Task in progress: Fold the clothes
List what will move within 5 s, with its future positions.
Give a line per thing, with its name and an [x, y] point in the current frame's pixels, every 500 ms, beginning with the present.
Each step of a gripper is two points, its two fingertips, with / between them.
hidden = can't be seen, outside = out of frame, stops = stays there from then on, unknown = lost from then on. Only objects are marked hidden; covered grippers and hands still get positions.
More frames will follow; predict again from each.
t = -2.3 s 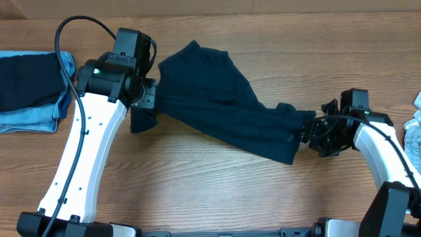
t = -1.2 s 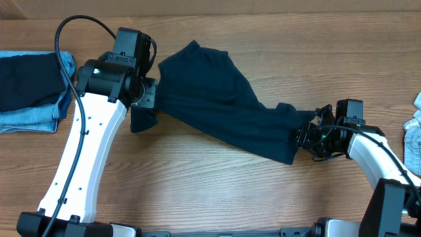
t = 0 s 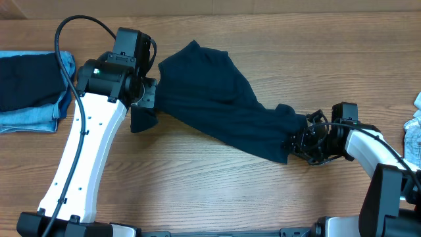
robot's right gripper: [283, 146]/[290, 151] [283, 142]/[290, 146] [281, 144]/[288, 148] [282, 143]/[288, 146] [284, 137]/[288, 139] [286, 142]/[286, 142] [286, 133]/[286, 133] [310, 120]/[310, 120] [311, 117]/[311, 117] [308, 119]/[308, 119] [305, 130]/[313, 136]

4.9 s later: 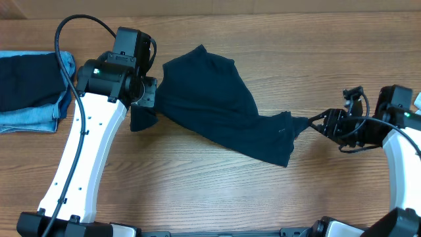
dark navy t-shirt: [219, 107] [219, 107] [219, 107] [219, 107] [219, 107] [224, 105] [232, 100] [247, 93] [253, 68] [242, 50] [230, 71]
robot's left gripper: [134, 93]/[134, 93] [134, 93]/[134, 93] [134, 93]/[134, 93] [134, 93]/[134, 93] [134, 94]/[134, 94] [134, 94]/[134, 94] [133, 93]/[133, 93] [133, 70]/[133, 70] [139, 12]/[139, 12] outside [139, 67]/[139, 67]
robot's right gripper: [308, 124]/[316, 130] [300, 134]/[308, 141] [289, 133]/[298, 139] [289, 135]/[296, 139] [291, 137]/[291, 137] [303, 122]/[304, 122] [329, 105]/[329, 105] [335, 84]/[335, 84] [346, 52]/[346, 53] [349, 21]/[349, 21] [326, 79]/[326, 79]

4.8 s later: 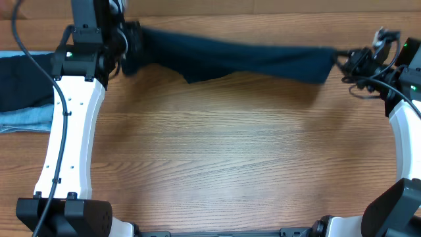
dark navy t-shirt: [229, 58] [232, 90] [233, 109] [233, 117] [233, 117] [233, 117] [233, 117] [233, 117] [241, 113] [245, 110] [245, 110]
robot's left gripper: [133, 36]/[133, 36] [140, 97]/[141, 96] [133, 120]/[140, 119] [128, 100]/[141, 98] [158, 86]/[167, 85] [169, 85]/[178, 84] [175, 80]/[183, 80] [182, 90]/[188, 90] [182, 88]/[187, 88] [175, 82]/[181, 82] [171, 82]/[176, 81]
robot's right gripper: [332, 57]/[332, 57] [327, 102]/[327, 102] [334, 123]/[340, 129] [336, 112]/[348, 122] [310, 103]/[325, 112] [311, 77]/[321, 84] [295, 80]/[303, 86] [300, 84]/[309, 90] [321, 70]/[330, 76] [320, 66]/[331, 76] [323, 87]/[337, 97]

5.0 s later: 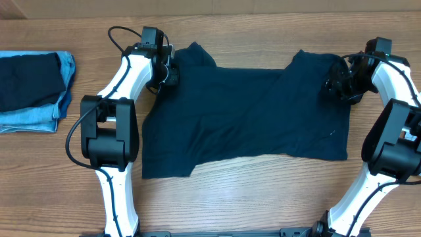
robot's left gripper: [171, 82]/[176, 81] [170, 80]/[176, 80] [161, 79]/[167, 78] [162, 83]/[167, 82] [162, 51]/[173, 51] [180, 60]/[192, 62] stops
robot's right gripper: [323, 87]/[337, 97] [323, 97]/[334, 104] [317, 106]/[324, 111] [325, 85]/[337, 93] [331, 94]/[347, 107] [331, 124]/[348, 137] [329, 122]/[346, 135] [322, 126]/[334, 136] [324, 117]/[337, 127] [332, 114]/[348, 126] [329, 122]/[345, 134]

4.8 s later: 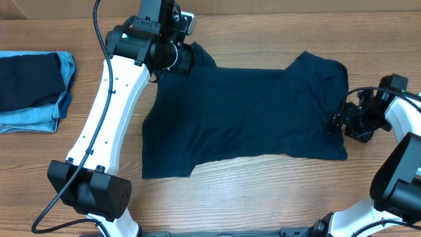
dark navy t-shirt: [243, 110] [243, 110] [243, 110] [243, 110] [243, 110] [243, 110] [243, 109] [243, 107] [246, 96] [249, 77] [253, 59]
robot's left gripper: [180, 59]/[192, 61] [180, 59]/[192, 61] [180, 59]/[192, 61] [178, 69]/[189, 72] [190, 120]/[199, 123] [186, 163]/[195, 165] [182, 164]/[194, 169] [183, 170]/[183, 170] [153, 95]/[153, 95] [121, 66]/[121, 66] [122, 35]/[122, 35]
robot's right gripper: [329, 122]/[346, 134] [326, 129]/[337, 139] [326, 131]/[333, 137] [328, 131]/[328, 131] [325, 128]/[325, 128] [323, 127]/[323, 127] [323, 126]/[323, 126] [323, 126]/[323, 126] [340, 105]/[340, 105] [359, 48]/[359, 48] [372, 5]/[372, 5]

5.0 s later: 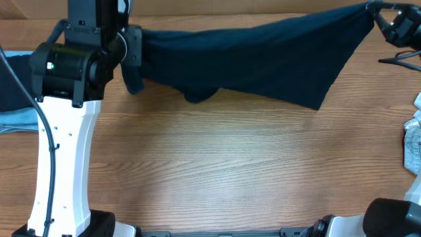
dark navy t-shirt: [253, 59] [246, 57] [239, 50] [232, 36] [230, 9] [228, 44] [221, 76] [219, 81] stops
robot's left gripper: [122, 35]/[122, 35] [102, 5]/[102, 5] [84, 2]/[85, 2] outside outside [134, 38]/[136, 38] [147, 59]/[156, 60] [142, 58]/[156, 59] [180, 86]/[190, 89] [181, 109]/[195, 113] [180, 105]/[194, 110]
robot's right gripper: [372, 5]/[372, 5] outside outside outside outside [343, 25]/[343, 25] [336, 69]/[337, 70] [340, 71]/[345, 77] [323, 67]/[336, 78] stops

